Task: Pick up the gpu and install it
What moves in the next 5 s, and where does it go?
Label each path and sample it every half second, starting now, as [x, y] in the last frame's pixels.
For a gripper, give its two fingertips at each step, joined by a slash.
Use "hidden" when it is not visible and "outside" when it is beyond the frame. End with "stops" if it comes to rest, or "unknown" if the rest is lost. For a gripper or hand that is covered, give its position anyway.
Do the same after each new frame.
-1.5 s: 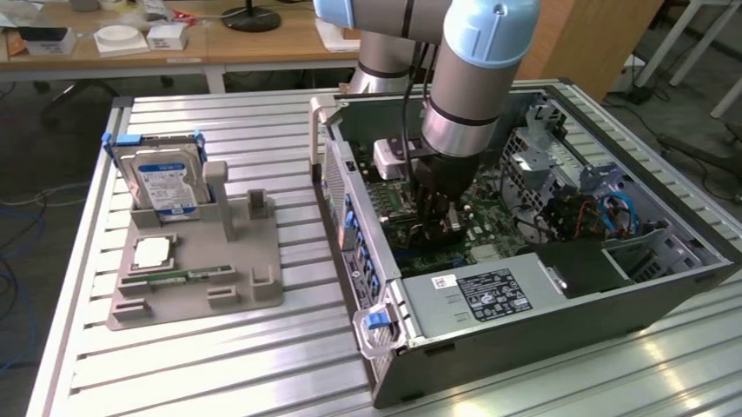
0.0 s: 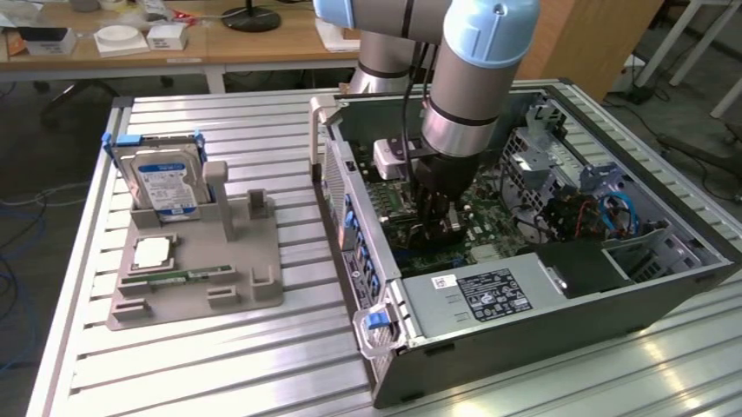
gripper: [421, 232]/[426, 241] [421, 232]/[426, 241] [421, 232]/[425, 241] [421, 232]/[425, 241] [421, 230]/[426, 243] [421, 229]/[427, 242] [422, 226]/[428, 239] [422, 224]/[428, 237] [423, 222]/[429, 235] [424, 219]/[430, 232] [425, 215]/[432, 229]

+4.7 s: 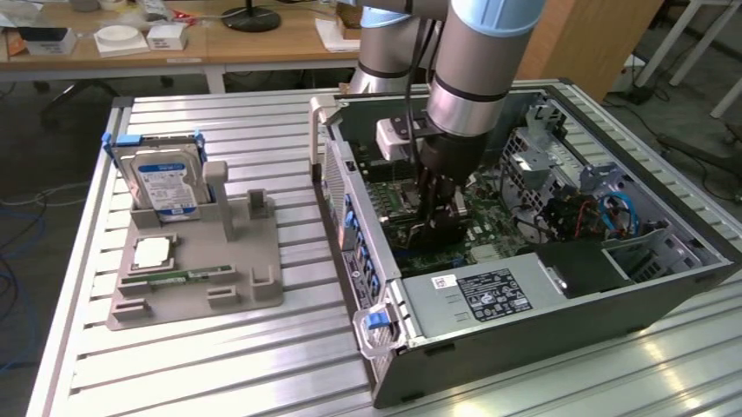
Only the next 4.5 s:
gripper: [425, 218]/[431, 231] [426, 214]/[432, 228] [426, 214]/[432, 227] [427, 216]/[431, 225] [429, 220]/[429, 220] [429, 220]/[429, 220] [429, 220]/[430, 220] [432, 219]/[432, 219] [436, 218]/[436, 218] [440, 218]/[440, 218]

